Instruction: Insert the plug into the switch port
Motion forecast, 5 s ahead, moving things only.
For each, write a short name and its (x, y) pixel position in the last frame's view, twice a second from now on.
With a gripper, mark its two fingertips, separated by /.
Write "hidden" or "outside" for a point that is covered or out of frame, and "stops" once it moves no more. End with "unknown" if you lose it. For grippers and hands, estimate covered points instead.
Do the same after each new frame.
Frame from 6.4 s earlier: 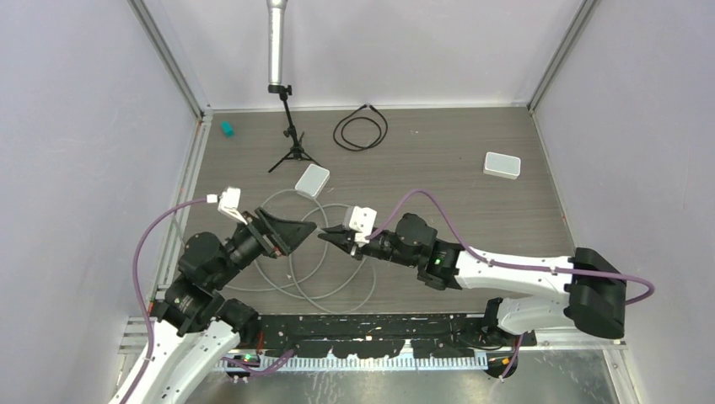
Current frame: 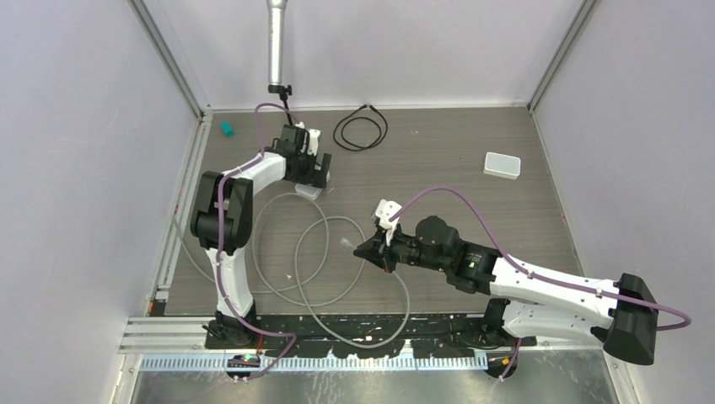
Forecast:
white network switch box: (313, 184) (316, 185) (360, 197) (361, 201) (367, 219) (362, 234) (355, 248) stops
robot's left gripper: (298, 179)/(325, 184) (306, 184)/(326, 189) (349, 195)/(367, 203) (349, 198)/(367, 206) (355, 215)/(373, 226) (350, 226)/(369, 238) (343, 241)/(362, 253) (340, 239)/(363, 254) (339, 230)/(365, 248) (330, 217)/(357, 229) (344, 219)/(364, 228)
robot's right gripper: (356, 250)/(356, 250) (357, 251)/(358, 251) (382, 237)/(382, 237) (402, 221)/(402, 221) (401, 232)/(401, 232) (397, 241)/(398, 241) (389, 255)/(389, 255) (396, 258)/(396, 258) (394, 262)/(394, 262) (388, 262)/(388, 262) (387, 261)/(387, 261)

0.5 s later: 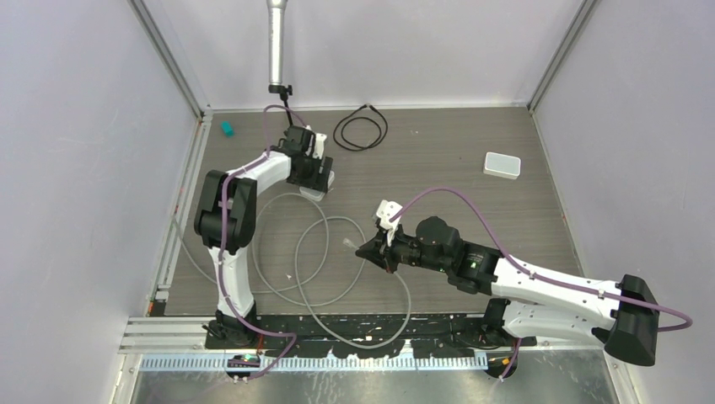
white network switch box: (316, 185) (361, 197) (361, 201) (367, 219) (362, 234) (355, 248) stops
robot's left gripper: (307, 185)/(327, 189) (349, 195)/(368, 203) (349, 198)/(368, 207) (356, 216)/(373, 226) (350, 226)/(369, 238) (343, 241)/(362, 253) (340, 239)/(363, 254) (339, 230)/(366, 247) (330, 216)/(357, 229) (344, 219)/(364, 228) (346, 224)/(362, 230)
robot's right gripper: (358, 251)/(358, 251) (383, 237)/(383, 236) (402, 221)/(402, 221) (401, 233)/(401, 233) (397, 241)/(397, 241) (388, 255)/(389, 255) (396, 258)/(396, 258) (394, 262)/(394, 262) (388, 262)/(388, 262) (387, 261)/(387, 260) (382, 257)/(383, 257)

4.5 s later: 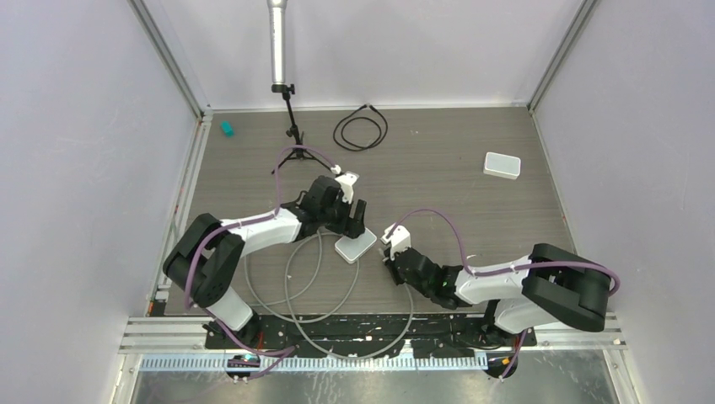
robot's left gripper: (343, 219)/(364, 228) (346, 224)/(362, 230) (353, 227)/(363, 232) (356, 227)/(365, 231) stops

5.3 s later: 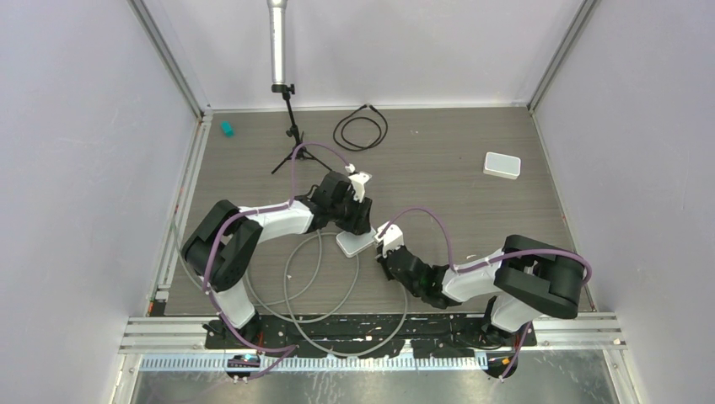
robot's left gripper: (360, 224)/(370, 229) (360, 223)/(369, 228) (361, 221)/(371, 226) (359, 222)/(368, 226) (360, 223)/(369, 227) (361, 225)/(371, 228) (349, 237)/(366, 243) (317, 220)/(345, 226) (293, 233)/(322, 238) (283, 242)/(312, 245) (283, 244)/(310, 246)
robot's right gripper: (381, 253)/(381, 253) (379, 252)/(379, 252) (378, 249)/(378, 248) (379, 247)/(379, 246) (379, 247)/(380, 246) (381, 246)/(382, 246) (384, 246)/(384, 246) (383, 245)/(384, 244) (384, 235)/(386, 234) (403, 210)/(413, 208) (465, 171)/(484, 182)

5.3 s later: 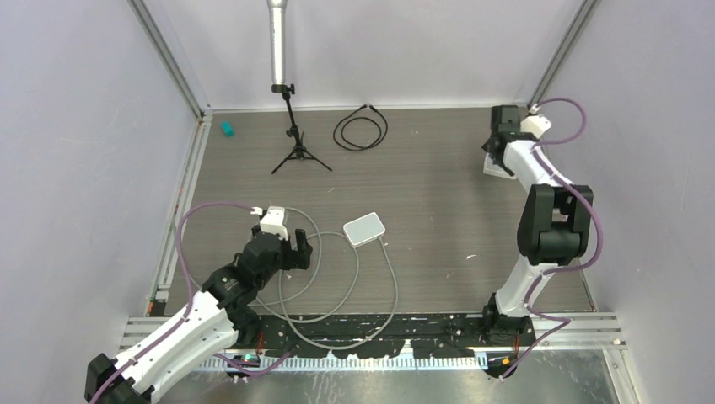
white network switch box: (502, 165) (502, 165) (492, 172) (483, 178) (467, 188) (441, 204) (426, 215) (424, 219) (420, 221) (399, 228) (391, 230)
robot's right gripper: (498, 154)/(514, 169) (525, 150)/(536, 164) (516, 150)/(527, 163) (503, 163)/(515, 176) (478, 179)/(490, 191) (444, 193)/(457, 204) (439, 210)/(453, 223) (456, 203)/(470, 215) (446, 212)/(460, 221) (410, 229)/(424, 235) (407, 240)/(421, 246)

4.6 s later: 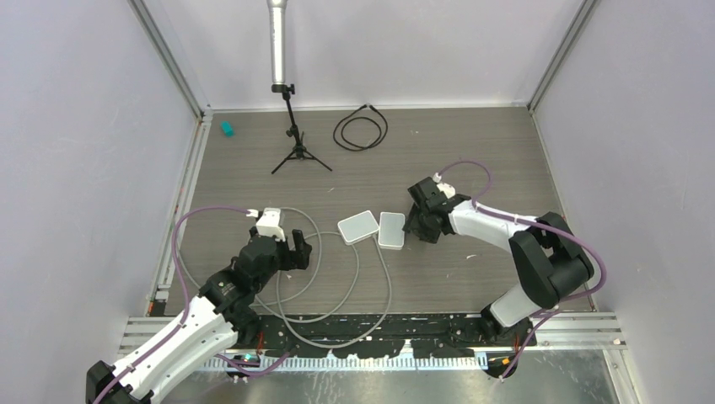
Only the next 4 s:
white network switch box: (359, 227) (359, 227) (352, 224) (336, 214) stops
white network switch box: (391, 230) (391, 230) (387, 228) (373, 212) (370, 208) (370, 208) (369, 206) (370, 200) (371, 200)
robot's left gripper: (283, 244)/(310, 246) (283, 244)/(310, 246) (283, 244)/(310, 247) (283, 244)/(310, 246) (264, 245)/(293, 240) (258, 241)/(289, 233) (244, 244)/(276, 233) (231, 253)/(264, 234) (220, 266)/(249, 242)
robot's right gripper: (408, 232)/(421, 238) (405, 243)/(419, 248) (398, 243)/(412, 248) (383, 224)/(395, 229) (389, 213)/(402, 219) (385, 231)/(398, 234) (368, 227)/(380, 229) stops

